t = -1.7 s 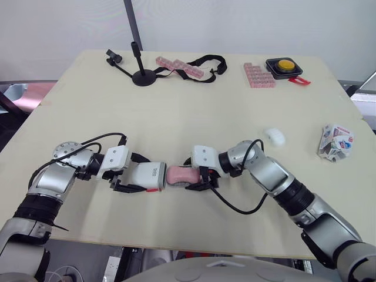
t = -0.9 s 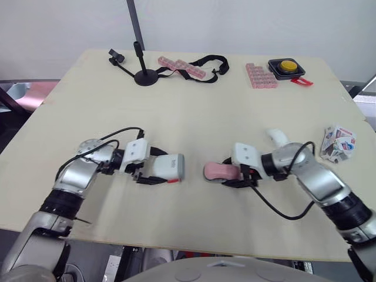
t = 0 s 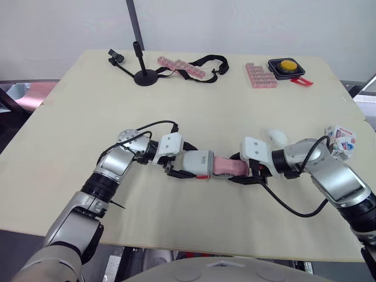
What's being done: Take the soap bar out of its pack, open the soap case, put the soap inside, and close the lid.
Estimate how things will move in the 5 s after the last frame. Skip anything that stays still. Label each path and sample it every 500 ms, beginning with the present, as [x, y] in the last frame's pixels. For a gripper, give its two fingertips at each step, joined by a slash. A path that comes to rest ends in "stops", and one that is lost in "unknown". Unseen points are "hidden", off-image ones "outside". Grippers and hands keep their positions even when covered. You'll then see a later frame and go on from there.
pink soap bar: [230, 166] [225, 164] [220, 163] [216, 163] [216, 164] [216, 164] [215, 159] [216, 158] [219, 160] [222, 162] [223, 163]
gray inner soap tray: [229, 168] [225, 166] [221, 164] [216, 165] [217, 165] [217, 165] [216, 160] [217, 159] [220, 161] [223, 164] [224, 164]
white soap case with red tab: [197, 163] [205, 163] [210, 163] [211, 163] [211, 164] [212, 164] [212, 159] [212, 158] [215, 161] [218, 163] [219, 165]
white soap case lid: [277, 137] [277, 137] [278, 138] [279, 138] [281, 139] [282, 140] [283, 140] [283, 141] stops
left gripper: [196, 176]/[199, 150] [204, 176]/[206, 151] [209, 176]/[210, 151] [211, 176]/[212, 151] [211, 177]/[212, 152] [212, 176]/[213, 151] [212, 173]/[212, 147] [214, 172]/[213, 146] [216, 175]/[217, 148] [219, 178]/[220, 150] [220, 179]/[221, 151]
right gripper: [228, 179]/[229, 158] [226, 176]/[227, 155] [227, 174]/[228, 152] [232, 175]/[234, 151] [236, 169]/[237, 161] [235, 167]/[236, 165] [247, 174]/[249, 169] [247, 178]/[251, 170] [236, 176]/[241, 169] [224, 174]/[231, 167] [220, 172]/[227, 167]

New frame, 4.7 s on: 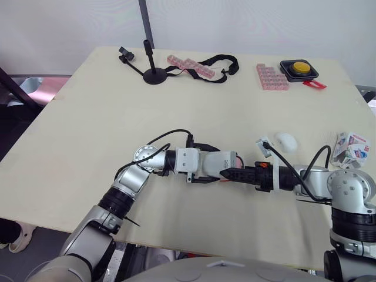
pink soap bar: [223, 163] [223, 164] [223, 164] [233, 160] [241, 154] [237, 155] [235, 157] [234, 159] stops
gray inner soap tray: [224, 164] [224, 164] [224, 164] [233, 161] [241, 155] [237, 155] [235, 158] [234, 159] stops
white soap case with red tab: [219, 164] [219, 165] [219, 165] [229, 161] [237, 155] [234, 155] [232, 157] [231, 159] stops
left gripper: [220, 179]/[221, 151] [220, 180]/[220, 151] [220, 180]/[220, 151] [219, 171]/[216, 145] [226, 161]/[220, 137] [241, 170]/[236, 142] [239, 173]/[236, 144] [238, 172]/[236, 147] [238, 171]/[236, 149] [237, 171]/[235, 151] [235, 171]/[232, 151]
right gripper: [220, 173]/[227, 166] [219, 172]/[227, 167] [219, 172]/[227, 167] [230, 169]/[235, 159] [241, 166]/[242, 145] [240, 167]/[238, 146] [238, 170]/[236, 148] [237, 172]/[236, 150] [237, 172]/[235, 150] [236, 173]/[235, 151] [238, 173]/[239, 150]

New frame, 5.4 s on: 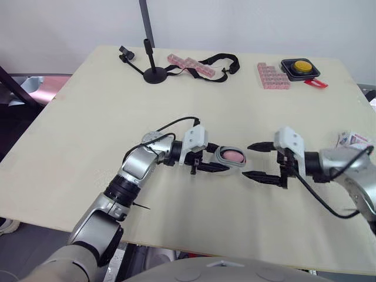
pink soap bar: [230, 160] [217, 168] [217, 173] [215, 174] [213, 174] [213, 176] [212, 177] [212, 177] [212, 176] [213, 175] hidden
gray inner soap tray: [230, 160] [217, 168] [217, 173] [215, 174] [213, 174] [213, 176] [212, 177] [212, 177] [212, 176] [213, 175] hidden
white soap case with red tab: [229, 161] [217, 170] [217, 175] [216, 175] [214, 175] [213, 178] [212, 179] [212, 179] stops
white soap case lid: hidden [284, 139] [278, 138] [278, 138] [278, 138] [278, 138] [278, 138] [265, 143] [245, 153] [225, 163] [219, 166]
left gripper: [230, 169]/[226, 149] [218, 177]/[212, 158] [219, 184]/[212, 161] [217, 184]/[211, 162] [215, 184]/[209, 163] [213, 187]/[208, 165] [213, 187]/[207, 166] [213, 187]/[208, 165] stops
right gripper: [241, 173]/[247, 147] [262, 200]/[270, 175] [263, 194]/[274, 170] [265, 162]/[281, 146] [267, 130]/[289, 122] [266, 135]/[287, 129] [265, 137]/[285, 132] [254, 146]/[270, 136] [236, 159]/[246, 144] [217, 173]/[222, 152] [212, 176]/[215, 154]

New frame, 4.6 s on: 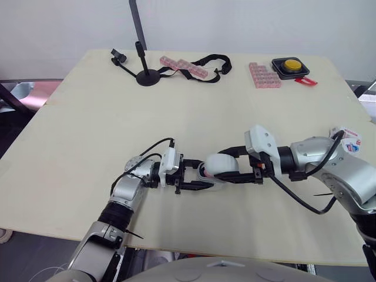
white soap case lid: [222, 165] [218, 166] [215, 167] [214, 168] stops
right gripper: [214, 176]/[217, 153] [211, 176]/[214, 154] [208, 177]/[211, 155] [207, 178]/[209, 156] [206, 179]/[208, 156] [206, 182]/[207, 154] [214, 173]/[217, 145] [237, 161]/[239, 149] [233, 160]/[234, 154] [222, 163]/[223, 158] [211, 165]/[212, 163]

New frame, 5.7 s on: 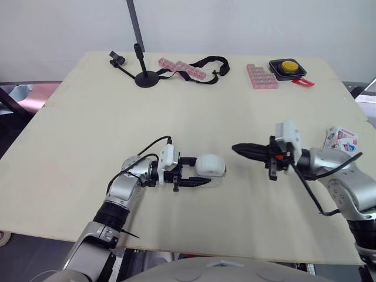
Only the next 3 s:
white soap case with red tab: [210, 173] [206, 176] [201, 178] [200, 179] stops
white soap case lid: [210, 165] [207, 162] [203, 159] [202, 158] [202, 159] stops
left gripper: [211, 180]/[206, 161] [209, 177]/[203, 166] [207, 174]/[200, 171] [206, 174]/[199, 173] [205, 177]/[198, 174] [194, 174]/[185, 166] [171, 162]/[161, 144]
right gripper: [232, 148]/[232, 146] [235, 155]/[235, 154] [238, 163]/[239, 161] [238, 175]/[240, 160] [236, 187]/[239, 155] [238, 184]/[242, 155] [246, 182]/[254, 156]

